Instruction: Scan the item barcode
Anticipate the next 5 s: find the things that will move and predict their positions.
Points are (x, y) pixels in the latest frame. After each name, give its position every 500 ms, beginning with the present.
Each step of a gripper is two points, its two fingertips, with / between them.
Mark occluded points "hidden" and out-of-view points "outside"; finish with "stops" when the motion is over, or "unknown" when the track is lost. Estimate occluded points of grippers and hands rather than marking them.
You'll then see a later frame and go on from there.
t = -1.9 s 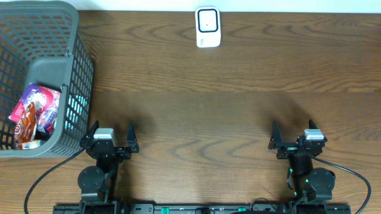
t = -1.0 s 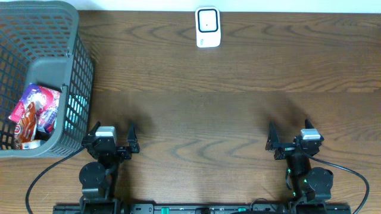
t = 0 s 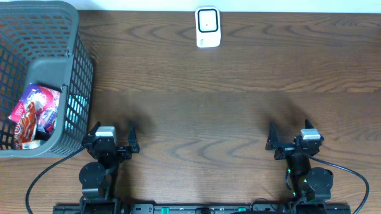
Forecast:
robot's left gripper: (101, 121)/(132, 123) (101, 121)/(132, 123) (101, 121)/(132, 123) (101, 121)/(132, 123) (107, 118)/(138, 123) (120, 112)/(151, 125) (126, 112)/(156, 130) (66, 77)/(112, 81) (57, 56)/(95, 52) outside/(25, 55) (11, 102)/(36, 79)

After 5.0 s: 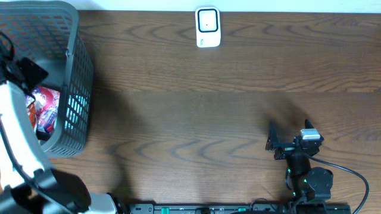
pink and purple packet: (36, 107) (36, 107) (37, 107) (38, 107) (40, 105) (41, 105) (42, 104) (44, 98) (45, 69) (115, 39) (206, 66)
small orange and white pack: hidden (32, 145) hidden hidden (55, 148) hidden hidden hidden (55, 148) stops
robot's left gripper: (11, 102)/(36, 79) (31, 114)/(54, 97) (46, 112)/(55, 105) (52, 107)/(53, 107) (30, 75)/(31, 74) (22, 95)/(45, 71) (42, 107)/(62, 89) (51, 100)/(53, 99) (16, 55)/(19, 53) (135, 45)/(138, 44) (210, 64)/(216, 66)

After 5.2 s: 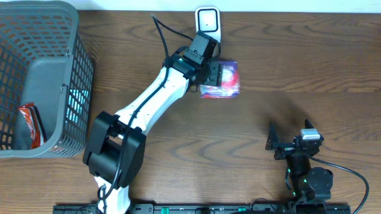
teal packet: (76, 105) (76, 105) (76, 105) (76, 105) (75, 105) (72, 106) (70, 107) (50, 58) (158, 73) (183, 90) (182, 88)
robot's left gripper: (202, 72)/(220, 75) (169, 46)/(200, 49) (24, 58)/(58, 38) (6, 84)/(31, 57) (33, 101)/(54, 79) (66, 110)/(85, 96) (67, 100)/(69, 98) (50, 49)/(53, 47) (168, 62)/(172, 62) (175, 74)/(197, 75) (100, 38)/(133, 31)

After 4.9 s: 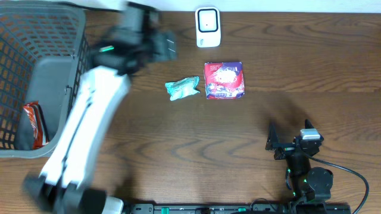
red-brown snack bar: (36, 125) (36, 125) (36, 125) hidden hidden (37, 110) (44, 61) (144, 52) (145, 65) (147, 77) (147, 80)
robot's left gripper: (136, 44)/(165, 40) (11, 93)/(39, 70) (21, 115)/(45, 97) (24, 126)/(46, 110) (35, 128)/(51, 117) (50, 121)/(51, 120) (32, 49)/(33, 48) (148, 54)/(150, 54) (167, 75)/(167, 74) (151, 70)/(173, 69) (34, 60)/(62, 44)

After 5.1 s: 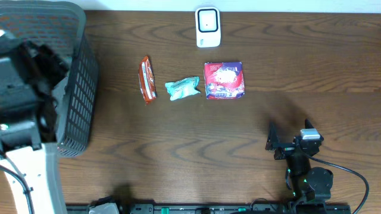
small orange and white pack: hidden (56, 147) hidden (59, 138) (63, 137) (62, 137) (61, 140) (48, 99) (114, 77) (156, 72) (159, 93)
robot's left gripper: (19, 75)/(47, 55) (14, 132)/(32, 104) (48, 142)/(63, 119) (54, 124)/(58, 116) (44, 128)/(64, 102) (53, 146)/(70, 126) (63, 138)/(65, 136) (39, 90)/(41, 86) (82, 47)/(87, 46) (171, 67)/(176, 67) (148, 79)/(169, 79)

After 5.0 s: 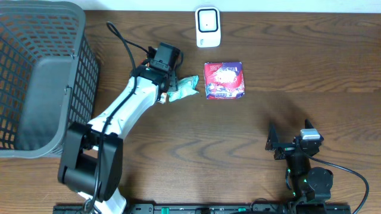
pink and purple packet: (224, 80) (224, 80) (224, 80) (224, 80) (224, 80) (224, 80) (224, 80) (224, 80) (225, 80) (241, 75) (263, 68)
robot's left gripper: (148, 79)/(169, 79) (99, 89)/(133, 80) (93, 100)/(128, 90) (93, 100)/(128, 90) (98, 97)/(132, 88) (101, 101)/(134, 93) stops
robot's right gripper: (271, 122)/(303, 120) (271, 122)/(303, 120) (262, 124)/(290, 113) (276, 123)/(312, 104) (252, 109)/(278, 93) (229, 116)/(252, 112) (232, 94)/(260, 96) (231, 69)/(255, 75) (227, 77)/(241, 80) (243, 81)/(244, 81) (262, 72)/(263, 72)

